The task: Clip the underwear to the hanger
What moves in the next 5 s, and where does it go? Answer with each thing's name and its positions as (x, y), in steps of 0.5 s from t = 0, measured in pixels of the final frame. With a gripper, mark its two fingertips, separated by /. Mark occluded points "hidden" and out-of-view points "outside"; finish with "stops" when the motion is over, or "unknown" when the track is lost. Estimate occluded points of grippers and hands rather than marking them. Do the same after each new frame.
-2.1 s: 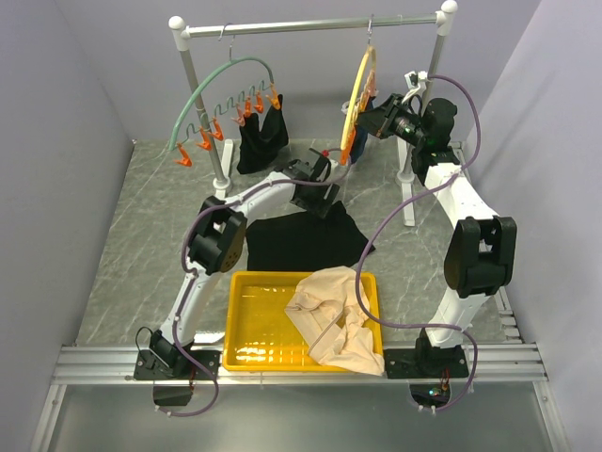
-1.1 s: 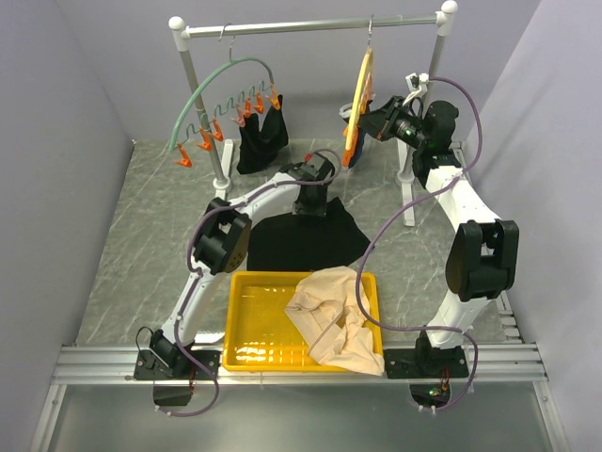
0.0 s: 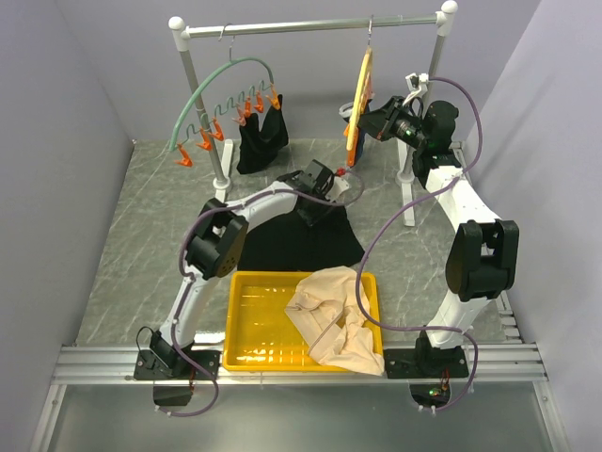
black underwear: (302, 240) (305, 241) (305, 241) (303, 236) (301, 229) (322, 188) (329, 173) (331, 177) (333, 176) (337, 179) (339, 179)
robot's left gripper: (306, 210)/(316, 223) (310, 215)/(333, 223) (308, 219)/(331, 223) (314, 216)/(315, 216) (310, 204)/(311, 205) (324, 157)/(325, 157) (331, 147)/(332, 148) (330, 145)/(331, 146) (333, 147)/(334, 148) (338, 146)/(339, 147) (340, 146)/(341, 147)

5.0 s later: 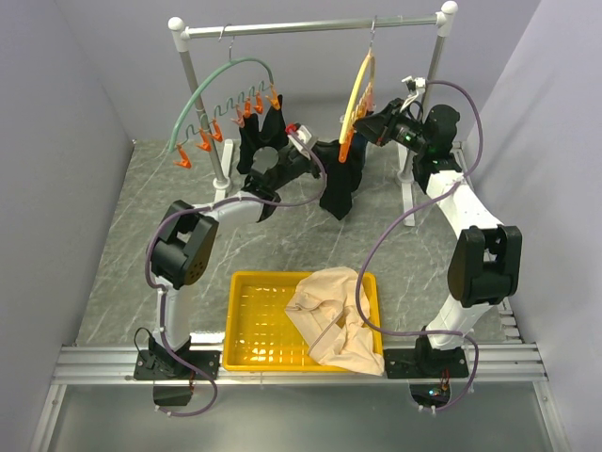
black underwear: (339, 179) (338, 177) (341, 177) (341, 180) (340, 178) (343, 175) (343, 175) (344, 175) (343, 172) (348, 166) (352, 164)
navy underwear with white trim: (357, 143) (356, 143) (351, 143) (349, 144) (350, 144) (352, 143) (350, 143) (347, 143) (345, 133) (342, 121) (338, 117)
robot's left gripper: (340, 146)/(341, 147) (340, 144)/(341, 145) (344, 145)/(344, 146) (342, 150)/(343, 151) (343, 145)/(343, 146) (345, 141)/(346, 142) (344, 143)/(345, 143) (345, 144)/(345, 145) (342, 136)/(346, 143) (339, 136)/(348, 149) (332, 147)/(346, 165)
robot's right gripper: (351, 123)/(352, 122) (351, 123)/(352, 123) (350, 123)/(352, 122) (350, 124)/(351, 124) (351, 125)/(352, 124) (351, 125)/(353, 124) (350, 125)/(351, 124) (347, 130)/(353, 124) (346, 132)/(354, 125) (349, 132)/(358, 125) (356, 130)/(369, 122)

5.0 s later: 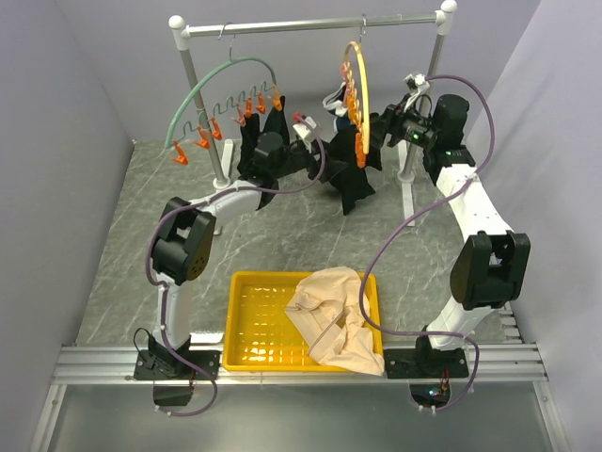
robot's left gripper: (333, 147)/(347, 164) (326, 143)/(341, 162) (315, 150)/(329, 169) (319, 150)/(332, 170) (342, 151)/(351, 171) (363, 148)/(370, 165) (366, 149)/(372, 163) (368, 153)/(373, 164) stops
robot's right gripper: (356, 129)/(368, 122) (359, 131)/(372, 125) (369, 131)/(382, 125) (378, 134)/(392, 126) (396, 140)/(407, 132) (389, 140)/(397, 133) (378, 148)/(387, 136) (370, 155)/(376, 140) (365, 159)/(370, 145) (364, 157)/(368, 142) (363, 150)/(366, 136)

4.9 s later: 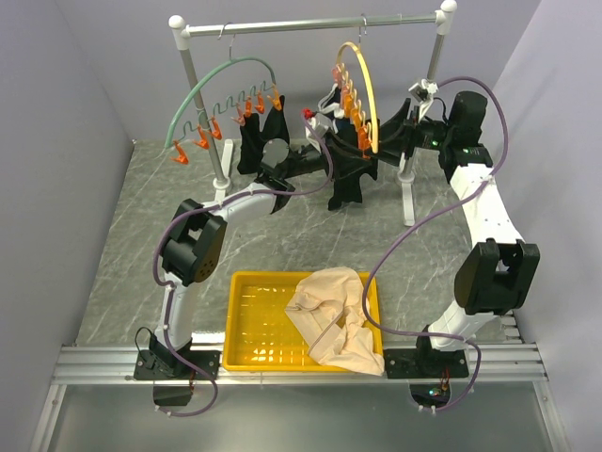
robot's left gripper: (369, 157)/(371, 161) (369, 157)/(370, 162) (368, 159)/(369, 163) (369, 158)/(370, 164) (356, 163)/(361, 180) (363, 145)/(368, 161) (368, 147)/(371, 156) (368, 150)/(369, 156) (369, 152)/(370, 158) (336, 158)/(343, 172) (309, 164)/(321, 177)
robot's right gripper: (363, 151)/(367, 136) (363, 154)/(364, 144) stops

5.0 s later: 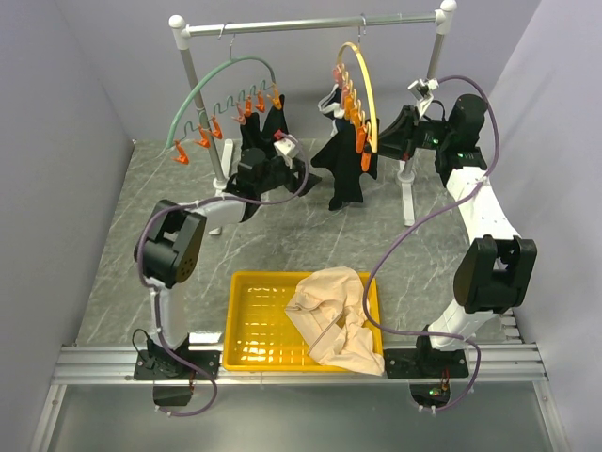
black underwear: (348, 162) (348, 162) (348, 162) (345, 165) (338, 166) (346, 168) (347, 170) (354, 170) stops
robot's left gripper: (307, 165)/(320, 178) (292, 165)/(303, 184) (308, 149)/(316, 170) (319, 166)/(319, 168) (313, 169)/(313, 169) (333, 176)/(333, 176) (348, 179)/(348, 179) (356, 171)/(356, 171) (358, 170)/(358, 170) (360, 175)/(360, 175) (364, 172)/(364, 172)

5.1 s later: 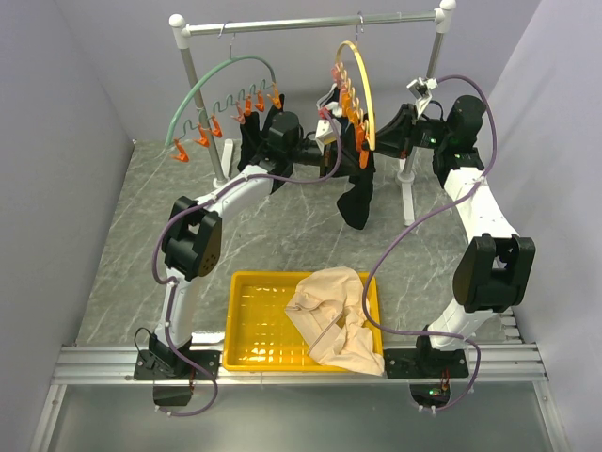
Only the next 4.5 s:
black underwear: (357, 171) (356, 171) (355, 169) (354, 168) (347, 165) (349, 167) (348, 168) (351, 171) (367, 163) (368, 158)
yellow clip hanger: (357, 95) (356, 95) (356, 96) (356, 96) (356, 96) (357, 97) (353, 96) (356, 94) (354, 88) (352, 84)
navy underwear with white trim: (335, 116) (335, 116) (335, 115) (335, 115) (335, 115) (336, 117) (333, 115) (331, 115) (319, 117) (309, 118)
robot's left gripper: (364, 172)/(364, 172) (364, 168)/(364, 168) (363, 165)/(363, 165) (361, 155)/(361, 155) (358, 149)/(358, 149) (358, 149)/(358, 149) (352, 167)/(352, 173) (333, 172)/(337, 197) (271, 186)/(289, 203) (239, 216)/(263, 231)
robot's right gripper: (361, 144)/(361, 144) (361, 146)/(361, 146) (361, 148)/(361, 147) (362, 147)/(362, 147) (361, 149)/(362, 145) (361, 152)/(363, 138) (360, 155)/(363, 140) (368, 170)/(375, 154) (384, 187)/(396, 171) (387, 201)/(405, 184)

